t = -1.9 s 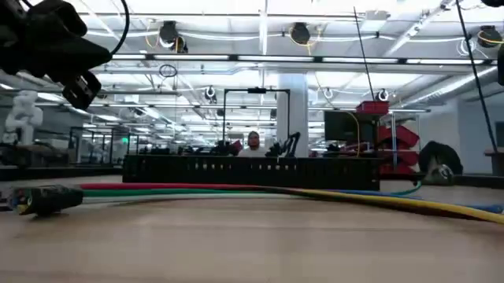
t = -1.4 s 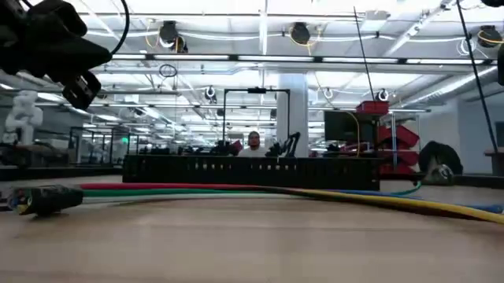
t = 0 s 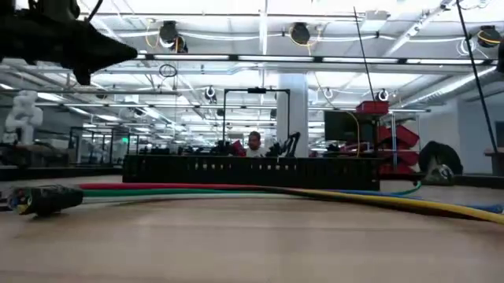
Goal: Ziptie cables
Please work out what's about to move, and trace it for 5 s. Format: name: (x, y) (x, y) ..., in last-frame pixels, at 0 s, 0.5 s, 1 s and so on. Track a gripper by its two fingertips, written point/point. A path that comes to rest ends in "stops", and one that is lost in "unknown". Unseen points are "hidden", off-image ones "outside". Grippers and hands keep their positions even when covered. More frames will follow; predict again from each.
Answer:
left gripper: (137, 53)/(134, 53) (135, 36)/(132, 35) (133, 19)/(130, 18) (131, 2)/(128, 0) (152, 40)/(149, 40) (161, 65)/(158, 64) (168, 86)/(166, 85) (139, 113)/(140, 111) (109, 140)/(114, 137) (82, 177)/(90, 174) (77, 182)/(84, 180)
right gripper: outside outside outside outside (395, 38)/(398, 40) (416, 12)/(417, 18) (382, 34)/(373, 49) (338, 52)/(334, 55) (293, 70)/(295, 62) (261, 99)/(264, 97) (258, 108)/(261, 110)

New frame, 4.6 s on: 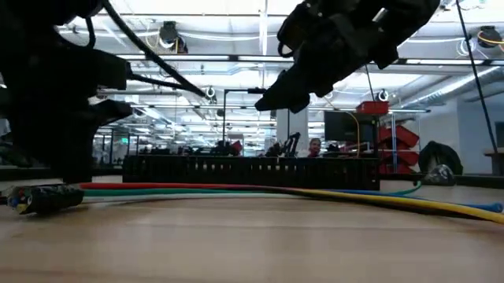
black zip tie: hidden hidden hidden hidden hidden hidden (136, 130) (175, 118) (199, 115) (215, 111) (221, 85)
left gripper: (77, 186)/(85, 183) (76, 181)/(84, 179) (68, 179)/(98, 175) (47, 186)/(81, 181) (60, 191)/(76, 188) (78, 188)/(84, 186) (123, 132)/(128, 130) (158, 122)/(163, 121) (179, 117)/(183, 115) (183, 106)/(188, 105) (172, 50)/(177, 48)
right gripper: (256, 106)/(259, 108) (258, 108)/(261, 111) (261, 107)/(264, 109) (261, 106)/(265, 108) (261, 108)/(264, 111) (260, 108)/(263, 110) (243, 97)/(244, 104) (223, 95)/(224, 103) (218, 108)/(221, 114) (218, 113)/(222, 117) (223, 94)/(225, 99)

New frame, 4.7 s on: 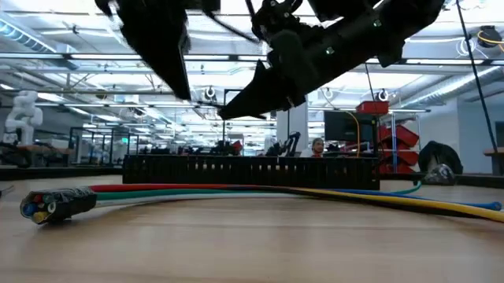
black zip tie: (222, 109) (220, 69) (232, 51) (239, 39) (238, 40) (237, 42) (243, 39) (248, 37) (250, 35) stops
left gripper: (184, 100)/(190, 99) (164, 17)/(169, 13) (199, 9)/(200, 5) (224, 14)/(223, 8) (227, 34)/(230, 27) (224, 40)/(227, 33) (224, 35)/(227, 29) (224, 31)/(227, 24) (226, 26)/(228, 20) (229, 20)/(230, 14) (231, 16)/(232, 11)
right gripper: (218, 113)/(222, 118) (226, 82)/(228, 86) (232, 66)/(234, 71) (238, 56)/(239, 61) (239, 57)/(241, 62) (241, 59)/(242, 64) (245, 57)/(246, 61) (248, 54)/(250, 59) (249, 52)/(250, 57) stops

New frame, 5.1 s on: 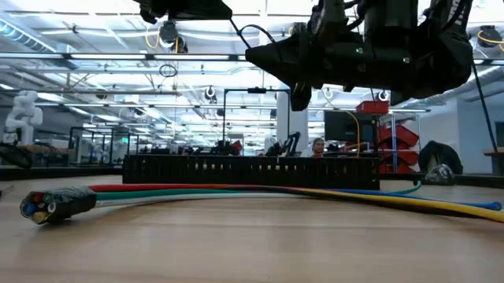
multicolored cable bundle: (261, 194) (261, 194) (261, 194) (263, 194) (258, 193) (306, 178) (289, 171) (288, 180) (290, 189) (290, 189) (288, 186)
black zip tie: (249, 31) (209, 75) (147, 131) (118, 124) (92, 120) (80, 143) (138, 134) (174, 134) (181, 137) (180, 137) (177, 128)
left gripper: (231, 17)/(232, 13) (202, 68)/(204, 64) (136, 122)/(140, 118) (119, 101)/(123, 97) (103, 87)/(108, 83) (92, 108)/(97, 104) (139, 109)/(144, 104) (169, 106)/(173, 101) (177, 103)/(181, 99) (177, 102)/(181, 98) (175, 93)/(179, 87)
right gripper: (245, 52)/(247, 57) (269, 93)/(276, 85) (236, 128)/(250, 134) (204, 168)/(210, 163) (180, 200)/(180, 191) (224, 161)/(223, 155) (206, 144)/(203, 138) (205, 142)/(201, 136) (191, 127)/(187, 119) (173, 113)/(169, 107) (170, 108)/(165, 101)

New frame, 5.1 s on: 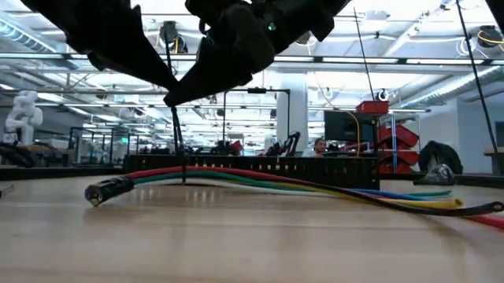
multicolored cable bundle: (287, 185) (283, 183) (285, 188) (290, 190) (293, 190) (276, 191) (265, 190) (277, 186) (287, 193) (288, 191) (289, 188)
black zip tie: (176, 126) (172, 114) (195, 136) (233, 142) (274, 141) (291, 150) (300, 151) (321, 144) (333, 147) (336, 140) (337, 128)
left gripper: (175, 91)/(179, 85) (166, 76)/(171, 70) (150, 111)/(156, 104) (163, 153)/(163, 147) (184, 191)/(179, 186) (160, 194)/(164, 187) (140, 191)/(145, 184) (148, 167)/(153, 162) (179, 144)/(188, 139) (254, 105)/(263, 94) (294, 111)/(301, 96)
right gripper: (169, 106)/(165, 99) (168, 101)/(163, 95) (192, 129)/(188, 124) (231, 133)/(227, 128) (274, 128)/(270, 123) (294, 149)/(290, 143) (313, 152)/(307, 145) (320, 138)/(316, 131) (324, 141)/(319, 134) (328, 132)/(323, 125) (330, 115)/(326, 108)

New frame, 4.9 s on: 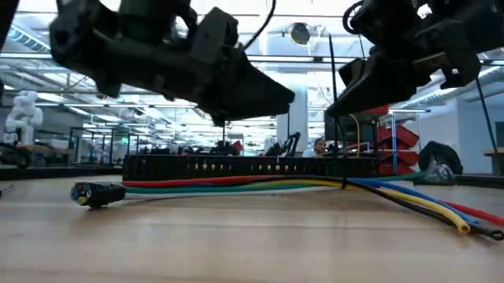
black zip tie: (338, 129) (335, 123) (333, 122) (330, 122) (327, 123) (322, 130) (322, 133) stops
left gripper: (287, 110)/(294, 96) (322, 114)/(330, 98) (328, 115)/(335, 104) (330, 116)/(337, 108) (330, 119)/(335, 114) (325, 131)/(328, 125) (326, 133)/(329, 126) (328, 137)/(333, 127) (327, 132)/(332, 124) (327, 126)/(331, 119) (323, 134)/(327, 128)
right gripper: (331, 116)/(327, 110) (327, 108)/(324, 102) (325, 105)/(322, 100) (320, 105)/(317, 100) (316, 95)/(313, 90) (315, 98)/(312, 92) (317, 105)/(314, 99) (320, 110)/(317, 104) (320, 109)/(317, 103) (320, 103)/(316, 97) (318, 94)/(314, 88)

